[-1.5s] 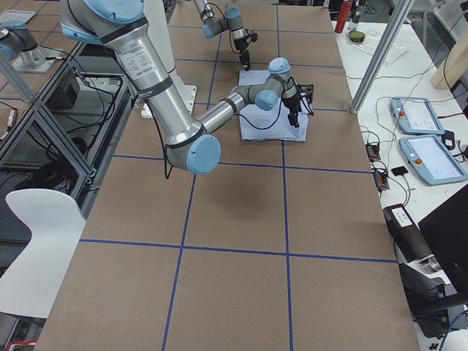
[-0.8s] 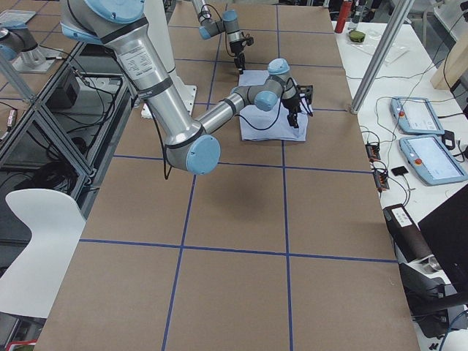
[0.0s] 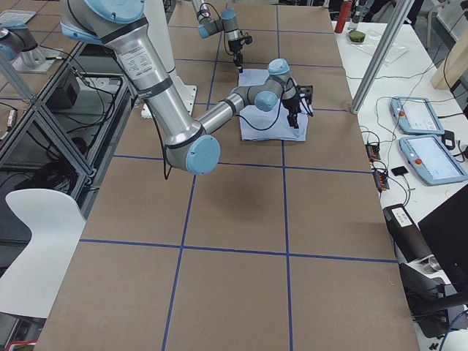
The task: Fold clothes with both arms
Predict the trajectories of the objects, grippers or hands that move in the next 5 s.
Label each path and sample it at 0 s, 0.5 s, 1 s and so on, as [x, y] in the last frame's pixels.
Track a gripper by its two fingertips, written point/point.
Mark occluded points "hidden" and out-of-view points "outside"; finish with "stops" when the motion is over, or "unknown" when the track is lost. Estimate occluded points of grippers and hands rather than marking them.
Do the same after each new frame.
light blue shirt: [273, 105] [275, 100] [278, 94] [283, 90] [288, 89] stops
robot's left gripper: [242, 74]/[242, 74] [245, 65]/[245, 65] [270, 56]/[270, 56] [303, 56]/[303, 57] [319, 61]/[319, 61] [319, 52]/[317, 57] [310, 43]/[306, 51] stops
robot's right gripper: [299, 113]/[297, 128] [299, 114]/[297, 128] [299, 113]/[296, 127] [297, 109]/[294, 123] [296, 109]/[293, 123] [292, 104]/[288, 119] [277, 100]/[269, 113] [264, 102]/[256, 114] [261, 106]/[253, 118] stops

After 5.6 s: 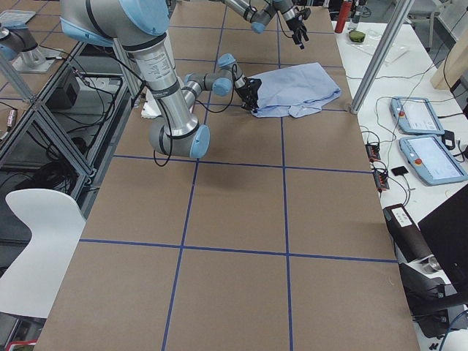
robot's left gripper: [307, 42]/[303, 49] [306, 41]/[302, 48] [301, 41]/[296, 47] [269, 51]/[265, 52] [248, 67]/[248, 67] [244, 75]/[245, 75] [240, 79]/[241, 79] [239, 82]/[240, 83] stops
robot's right gripper: [258, 109]/[256, 113] [258, 110]/[257, 111] [257, 100]/[257, 100] [257, 93]/[256, 94] stops

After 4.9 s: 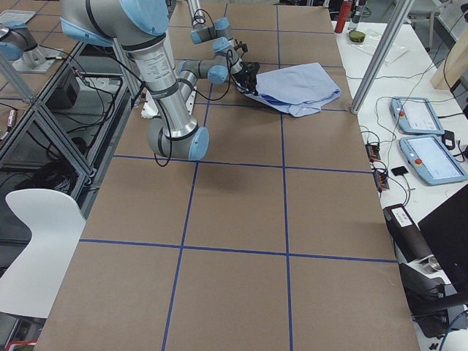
light blue shirt: [291, 88] [291, 88] [291, 88] [291, 88] [285, 90] [275, 91] [255, 94] [248, 98] [252, 100] [258, 101] [260, 102]
robot's left gripper: [238, 81]/[239, 83] [238, 81]/[239, 83] [238, 82]/[239, 83] [238, 83]/[238, 83] [236, 78]/[236, 78] [228, 62]/[228, 62] [220, 46]/[220, 46] [232, 51]/[232, 51] [250, 57]/[250, 57] [265, 67]/[265, 67] [274, 75]/[274, 75]
robot's right gripper: [257, 95]/[257, 95] [257, 95]/[257, 95] [257, 94]/[257, 95] [257, 94]/[257, 95] [256, 94]/[256, 94] [240, 83]/[239, 83] [218, 72]/[218, 72] [231, 80]/[231, 80] [255, 88]/[255, 88] [274, 96]/[274, 97] [282, 105]/[282, 105]

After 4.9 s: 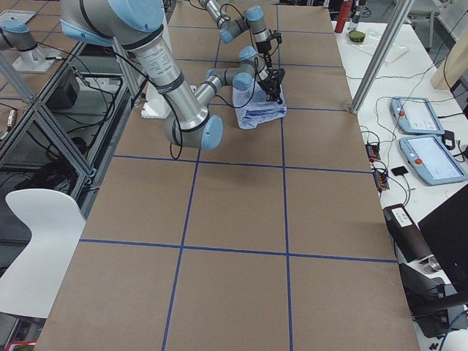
robot's left gripper: [272, 74]/[272, 74] [279, 77]/[279, 77] [284, 71]/[284, 74] [292, 54]/[287, 61] [293, 52]/[288, 59] [293, 52]/[288, 59] [293, 52]/[288, 59] [290, 39]/[285, 46] [290, 5]/[283, 14] outside outside
robot's right gripper: [281, 103]/[281, 103] [284, 109]/[283, 109] [289, 98]/[287, 103] [279, 81]/[275, 93] [264, 91]/[263, 101] [268, 101]/[269, 109] [282, 93]/[283, 103] [299, 95]/[299, 109] [289, 135]/[295, 151] [258, 194]/[268, 216] [234, 215]/[238, 240]

